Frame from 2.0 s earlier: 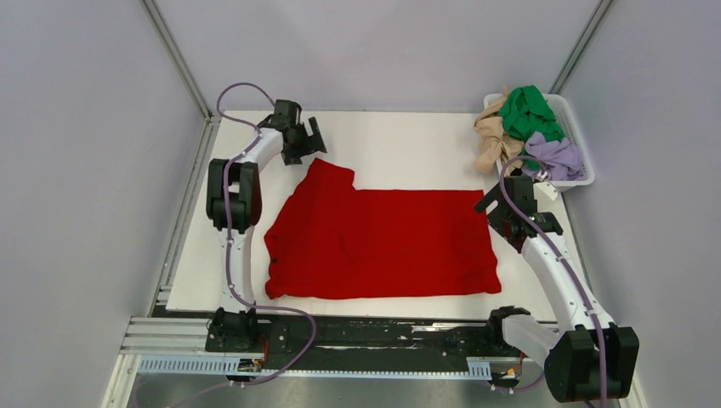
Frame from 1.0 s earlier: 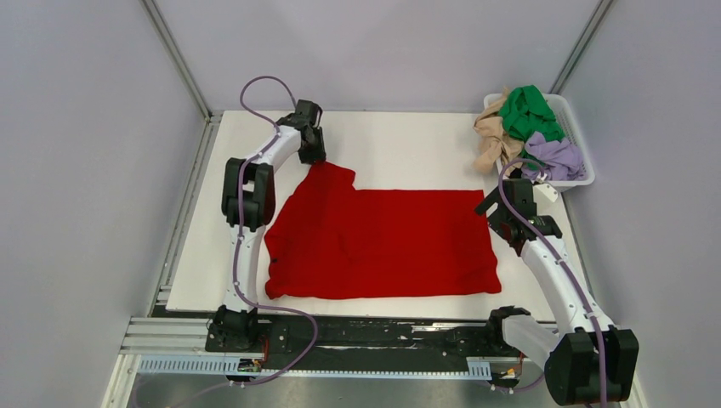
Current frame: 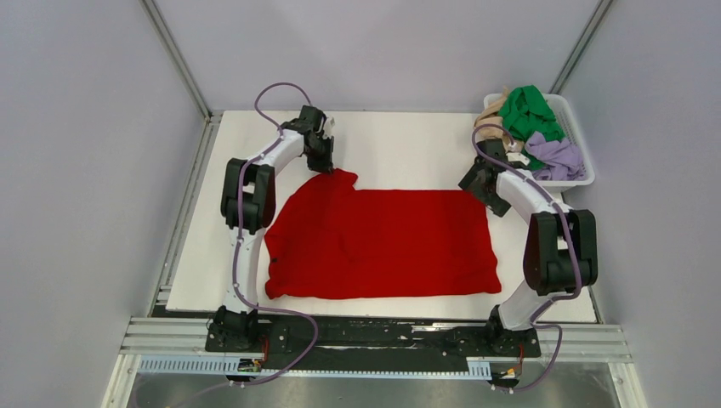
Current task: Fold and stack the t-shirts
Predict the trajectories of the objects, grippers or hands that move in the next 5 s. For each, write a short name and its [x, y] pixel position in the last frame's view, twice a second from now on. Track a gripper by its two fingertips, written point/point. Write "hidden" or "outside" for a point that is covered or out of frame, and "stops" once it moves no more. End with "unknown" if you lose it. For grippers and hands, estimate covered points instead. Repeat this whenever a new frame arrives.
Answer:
red t-shirt: [377, 241] [377, 241] [377, 240] [377, 241] [378, 241] [380, 244] [382, 248] [383, 255] stops
robot's left gripper: [334, 174]/[334, 174] [333, 175]/[333, 175] [328, 165]/[328, 165] [326, 171]/[326, 171] [328, 173]/[328, 173] [325, 182]/[325, 182] [315, 200]/[315, 200] [310, 220]/[310, 220] [305, 238]/[305, 238] [304, 259]/[308, 259] [299, 265]/[326, 261]
robot's right gripper: [471, 192]/[496, 211] [468, 193]/[493, 210] [471, 187]/[491, 201] [476, 193]/[483, 198] [479, 196]/[481, 198] [476, 198]/[479, 200] [478, 207]/[481, 208] [481, 209]/[485, 211] [480, 218]/[485, 219] [484, 228]/[491, 230] [482, 205]/[512, 226]

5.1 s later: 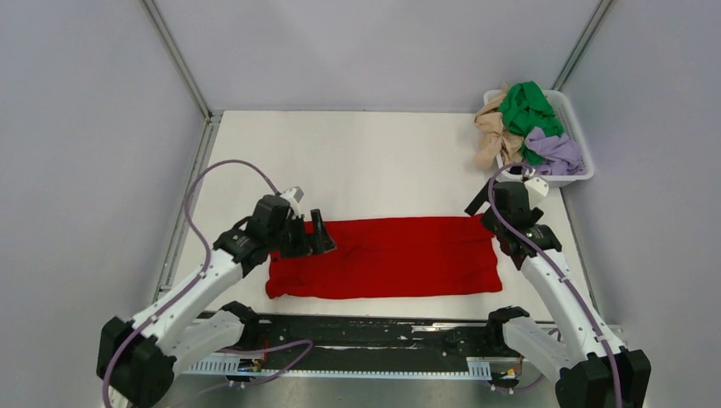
red t-shirt: [384, 258] [391, 245] [398, 222] [383, 212] [379, 208] [379, 207] [379, 207] [379, 207] [379, 207] [374, 221] [373, 217]
robot's left gripper: [309, 250]/[335, 246] [334, 227]/[355, 216] [359, 167]/[375, 151] [384, 136]/[393, 120] [385, 138]/[399, 129] [372, 185]/[392, 187] [344, 285]/[368, 286] [358, 292]/[367, 291] [361, 294]/[361, 294] [350, 308]/[350, 308] [349, 300]/[349, 300]
robot's right gripper: [474, 205]/[504, 225] [440, 222]/[469, 237] [432, 225]/[460, 237] [373, 271]/[399, 269] [370, 251]/[398, 248] [424, 241]/[451, 254] [426, 265]/[445, 275] [428, 273]/[442, 280] [426, 278]/[433, 282] [414, 308]/[415, 309] [409, 281]/[410, 282]

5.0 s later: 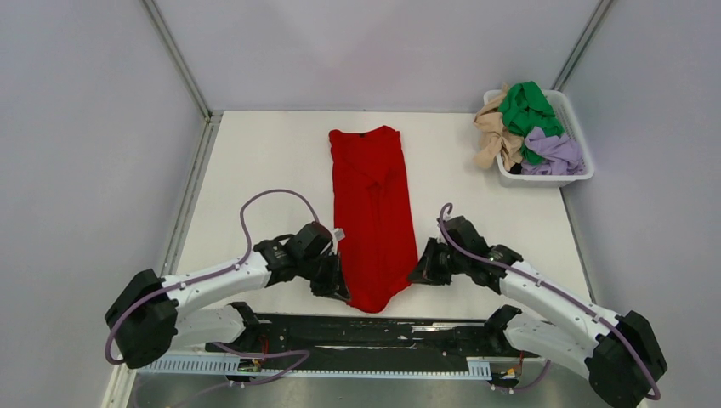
red t-shirt: [373, 216] [373, 201] [372, 192] [372, 188] stops
robot's left gripper: [350, 298]/[350, 298] [354, 249]/[354, 249] [345, 215]/[345, 215] [342, 202]/[342, 202] [340, 194]/[341, 194] [323, 186]/[348, 176] [286, 213]/[314, 203] [261, 208]/[292, 197] [280, 215]/[309, 206] [305, 225]/[329, 217] [325, 223]/[337, 219]
robot's right gripper: [409, 279]/[409, 279] [408, 237]/[409, 238] [403, 203]/[404, 203] [406, 192]/[406, 192] [403, 185]/[404, 185] [399, 175]/[425, 186] [352, 205]/[377, 205] [330, 186]/[354, 185] [341, 175]/[365, 175] [406, 194]/[431, 204] [409, 208]/[434, 220]

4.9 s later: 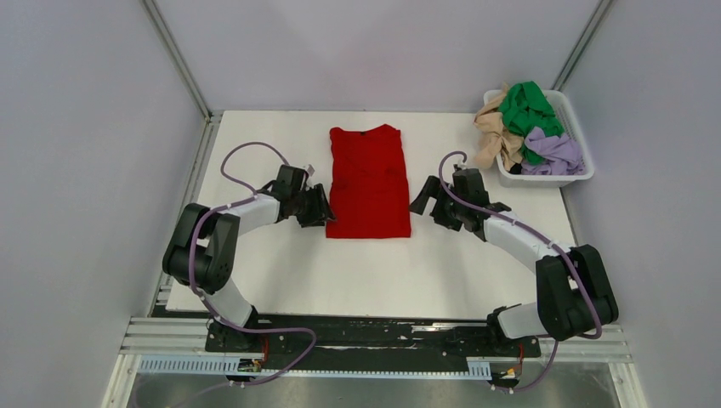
red t-shirt: [368, 185] [368, 185] [368, 185] [368, 185] [361, 200] [355, 219] [359, 205] [359, 202] [357, 196] stops
robot's left gripper: [324, 223]/[336, 219] [326, 230]/[336, 228] [329, 233]/[330, 232] [331, 233]/[331, 233] [319, 260]/[319, 260] [317, 258]/[317, 258] [316, 205]/[316, 205] [312, 185]/[312, 185] [312, 178]/[312, 178] [304, 177]/[327, 165] [314, 172]/[336, 160]
robot's right gripper: [409, 208]/[434, 219] [407, 212]/[431, 223] [402, 219]/[424, 228] [397, 230]/[404, 232] [398, 253]/[399, 254] [395, 244]/[395, 244] [396, 188]/[397, 189] [390, 168]/[391, 169] [386, 162]/[387, 162] [377, 151]/[400, 160] [364, 160]/[385, 167]

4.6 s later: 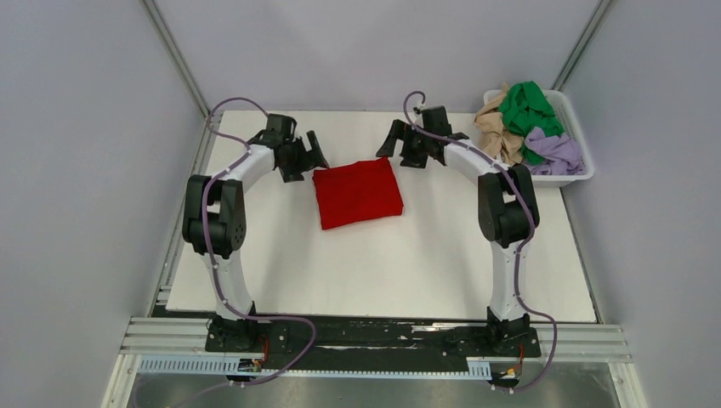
red t-shirt: [357, 194] [357, 194] [358, 189] [358, 189] [359, 190] [359, 190] [359, 190] [360, 190] [336, 184] [286, 158] [263, 149]
robot's left gripper: [304, 177]/[327, 165] [317, 172]/[339, 160] [324, 169]/[343, 155] [311, 167]/[333, 154] [334, 203]/[353, 190] [326, 201]/[347, 191] [316, 197]/[340, 188] [329, 189]/[331, 189] [306, 175]/[306, 175] [253, 150]/[253, 150] [229, 143]/[229, 143]
robot's right gripper: [378, 155]/[400, 163] [362, 158]/[383, 165] [363, 157]/[382, 166] [367, 155]/[387, 164] [365, 194]/[383, 204] [371, 193]/[391, 202] [388, 195]/[412, 201] [406, 198]/[434, 203] [419, 196]/[449, 202] [431, 190]/[460, 199] [437, 189]/[465, 200]

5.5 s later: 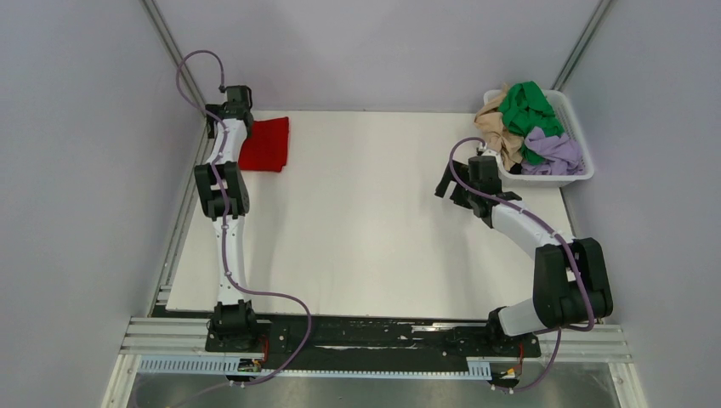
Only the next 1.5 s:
robot's left gripper: [208, 136]/[234, 136] [220, 119]/[251, 112] [274, 217]/[302, 212] [266, 210]/[294, 205]
robot's right gripper: [439, 188]/[468, 199] [440, 185]/[468, 197] [446, 212]/[473, 225] [454, 212]/[481, 225]

